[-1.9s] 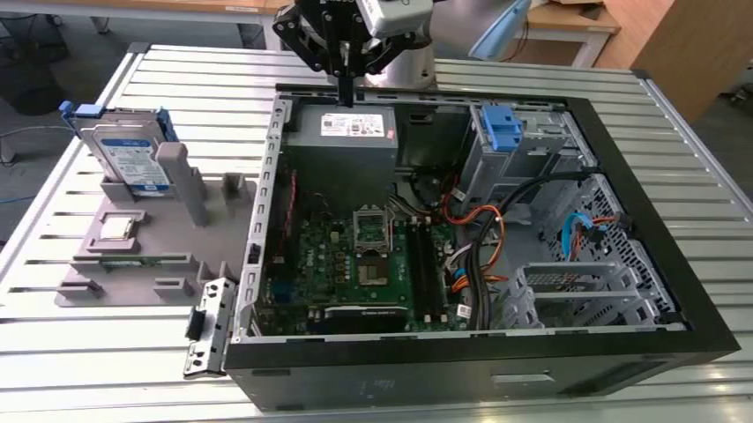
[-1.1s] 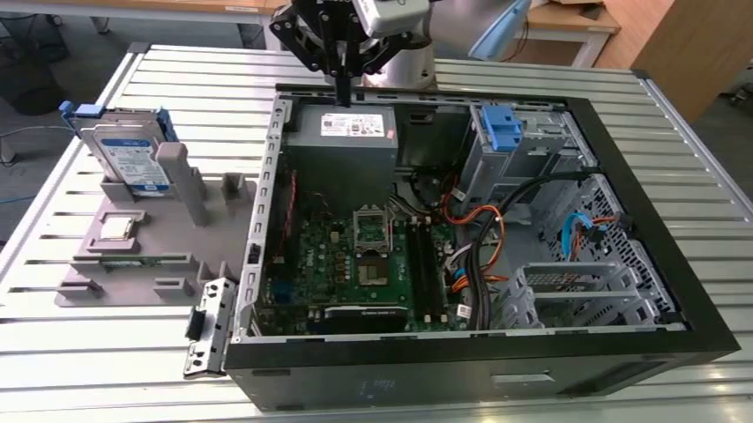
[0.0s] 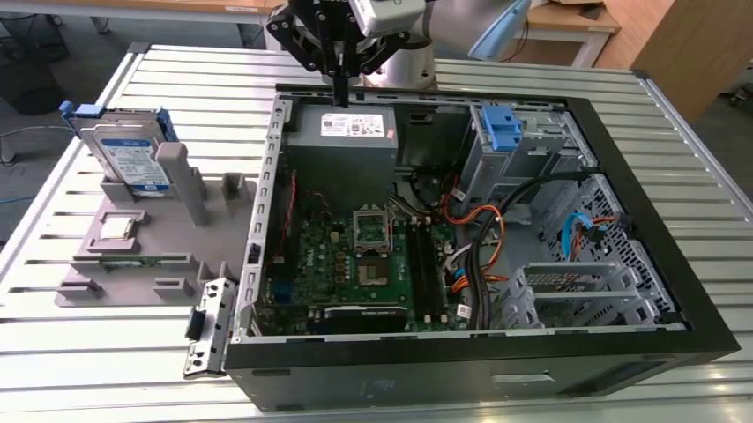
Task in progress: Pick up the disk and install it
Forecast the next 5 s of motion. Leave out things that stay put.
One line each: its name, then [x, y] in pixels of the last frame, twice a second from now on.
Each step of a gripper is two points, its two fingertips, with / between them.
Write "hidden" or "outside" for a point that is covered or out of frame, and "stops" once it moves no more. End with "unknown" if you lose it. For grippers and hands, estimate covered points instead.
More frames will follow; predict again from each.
gripper: [343, 102]/[343, 102] [342, 102]/[342, 102] [342, 102]/[342, 102] [339, 102]/[339, 102] [334, 102]/[333, 102] [328, 102]/[328, 102] [325, 102]/[325, 102] [324, 102]/[324, 102] [320, 102]/[320, 102] stops

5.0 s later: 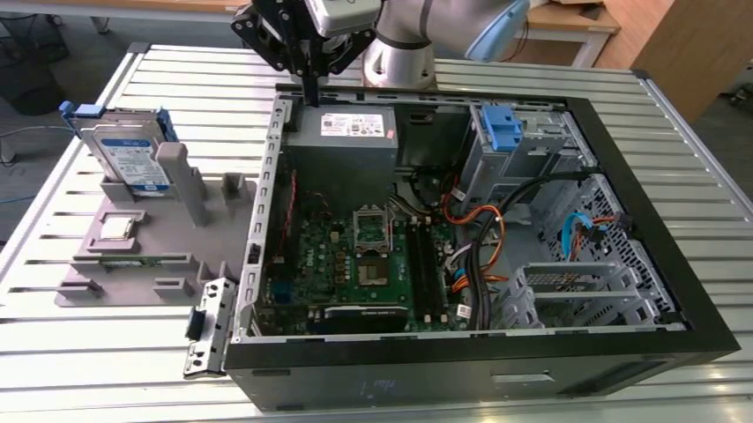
gripper: [315, 102]/[314, 102] [312, 102]/[312, 102] [307, 102]/[307, 102] [298, 102]/[298, 102] [291, 102]/[290, 102] [290, 102]/[289, 102] [283, 103]/[283, 103] [275, 103]/[274, 103] [265, 103]/[265, 103] [257, 103]/[256, 103] [247, 103]/[247, 103]

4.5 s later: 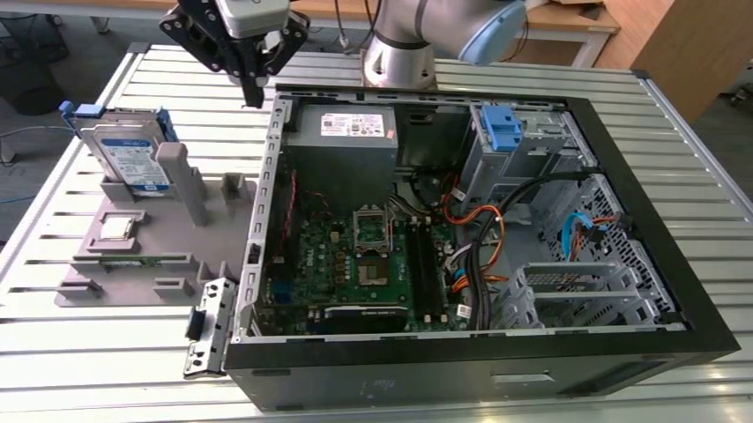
gripper: [257, 103]/[256, 103] [247, 103]/[247, 103] [235, 103]/[234, 103] [223, 103]/[223, 103] [220, 103]/[219, 103] [214, 104]/[214, 104] [209, 104]/[209, 104] [202, 104]/[202, 104] [194, 105]/[194, 105] [182, 106]/[182, 106] [171, 107]/[171, 107]

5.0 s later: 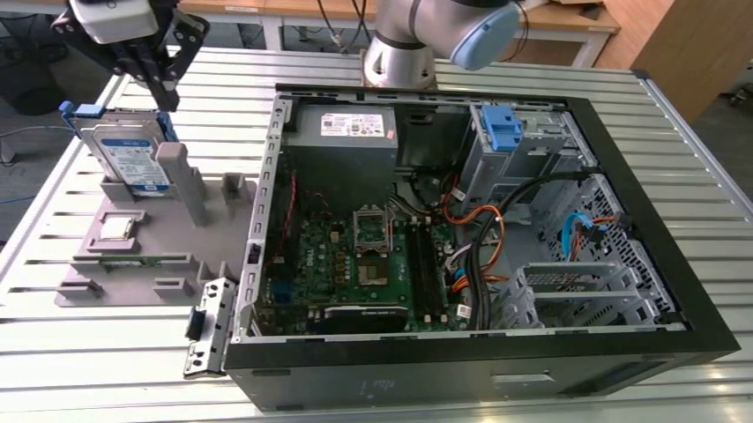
gripper: [171, 107]/[171, 107] [160, 108]/[160, 108] [150, 109]/[150, 109] [140, 111]/[140, 111] [130, 111]/[130, 111] [126, 112]/[126, 112] [126, 112]/[126, 112] [127, 110]/[127, 110] [128, 107]/[128, 107] [131, 103]/[131, 103] [134, 99]/[134, 99]

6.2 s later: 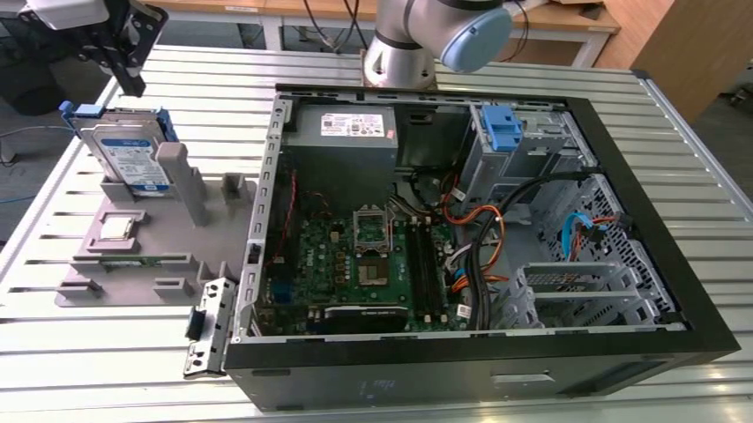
gripper: [139, 93]/[138, 93] [139, 94]/[139, 94] [139, 94]/[139, 94] [140, 96]/[139, 96] [137, 98]/[137, 98] [131, 99]/[130, 99] [123, 100]/[123, 100] [123, 100]/[123, 100] [122, 102]/[122, 102] stops

